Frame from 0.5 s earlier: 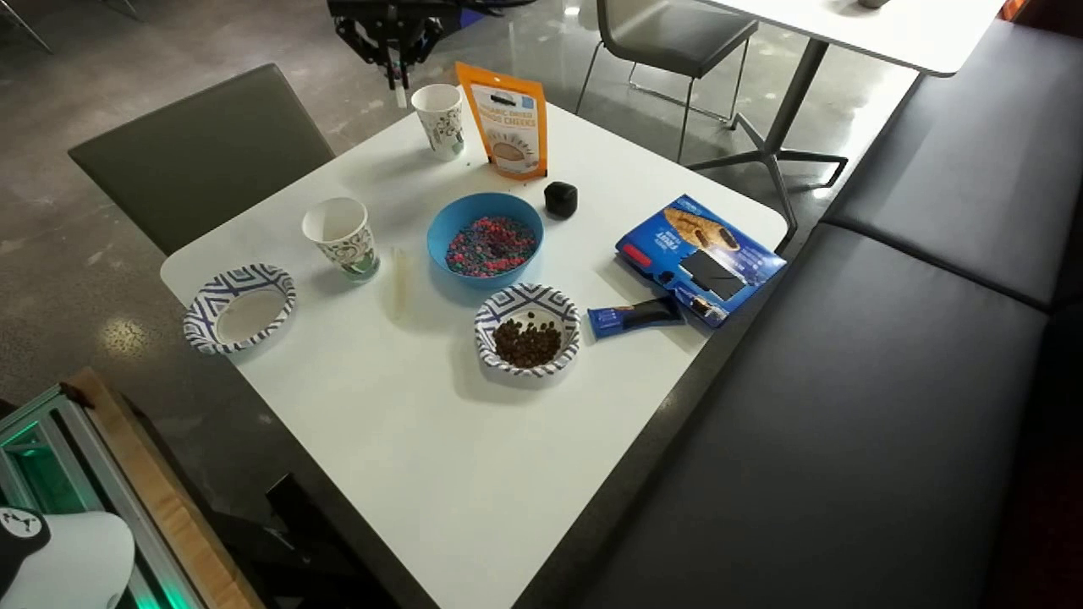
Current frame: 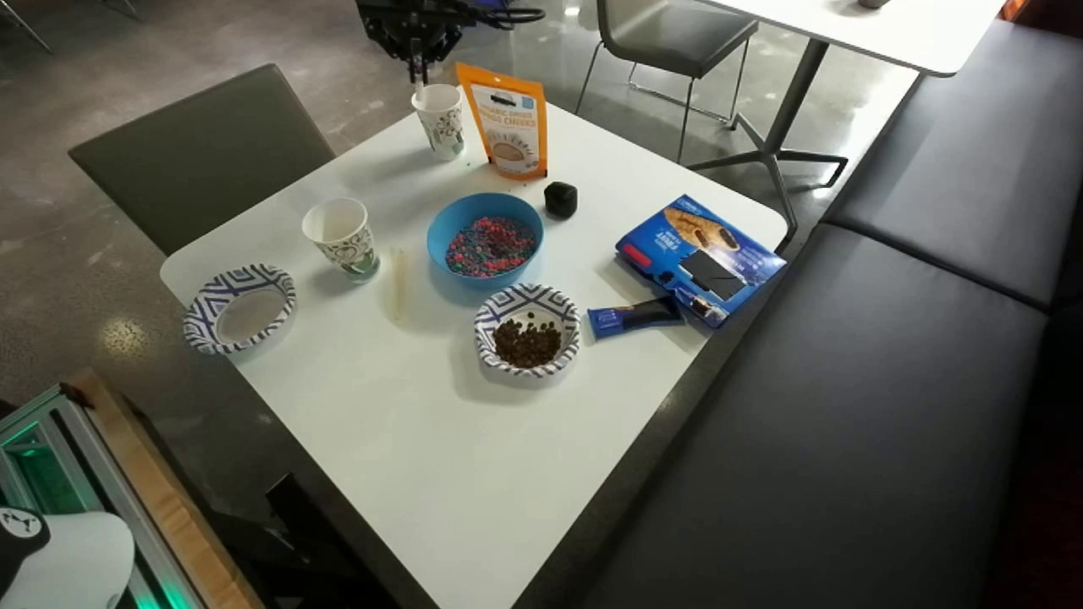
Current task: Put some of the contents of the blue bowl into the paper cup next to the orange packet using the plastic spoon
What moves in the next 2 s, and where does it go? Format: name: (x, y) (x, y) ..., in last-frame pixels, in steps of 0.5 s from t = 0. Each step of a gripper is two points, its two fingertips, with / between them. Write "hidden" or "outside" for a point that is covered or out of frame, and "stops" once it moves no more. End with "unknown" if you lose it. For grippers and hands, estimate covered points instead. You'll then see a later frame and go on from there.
white plastic spoon: (418, 74) (432, 86) (434, 95) (434, 103) (435, 110)
gripper: (426, 81)/(417, 81) (439, 93)/(431, 93) (447, 106)/(440, 106) (450, 107)/(422, 109) (454, 88)/(406, 93)

